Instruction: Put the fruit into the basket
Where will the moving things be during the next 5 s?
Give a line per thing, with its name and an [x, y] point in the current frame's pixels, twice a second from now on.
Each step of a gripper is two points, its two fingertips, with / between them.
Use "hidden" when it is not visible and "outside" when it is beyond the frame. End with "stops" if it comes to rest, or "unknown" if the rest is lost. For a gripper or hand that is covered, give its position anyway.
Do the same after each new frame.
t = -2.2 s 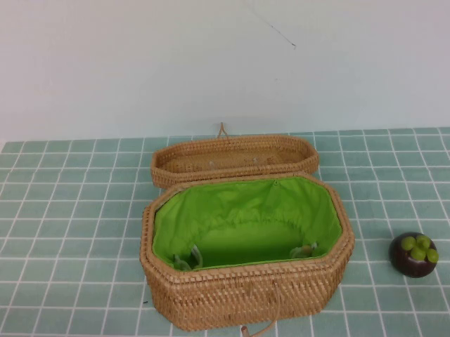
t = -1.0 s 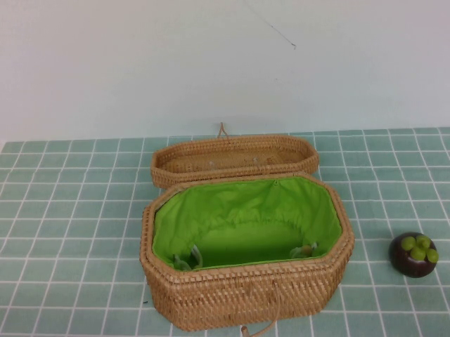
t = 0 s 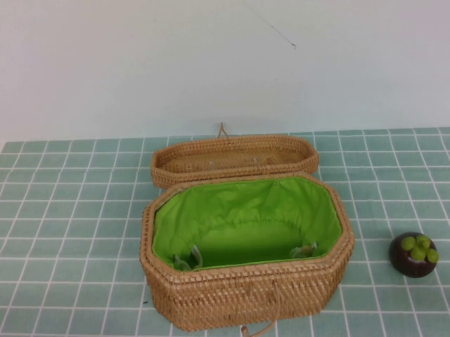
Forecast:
dark purple mangosteen: [413, 255] [413, 255] [413, 255] [413, 255] [413, 255] [413, 255] [413, 255] [414, 249] [416, 233] [417, 218] [386, 218]
robot's right gripper: outside outside outside outside outside outside outside [404, 243]/[447, 240] [393, 251]/[441, 246] [397, 258]/[433, 255] [378, 140]/[416, 137]

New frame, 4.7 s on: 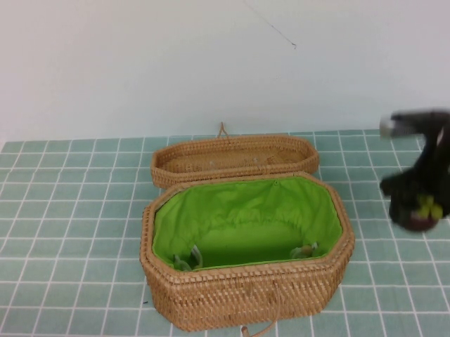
dark purple mangosteen: [418, 211] [364, 222] [311, 232] [267, 241] stops
robot's right gripper: [397, 222]/[434, 218] [326, 125]/[361, 121] [242, 231]/[273, 220] [248, 255]/[283, 242] [228, 206]/[269, 193] [280, 58]/[281, 58] outside outside outside outside outside

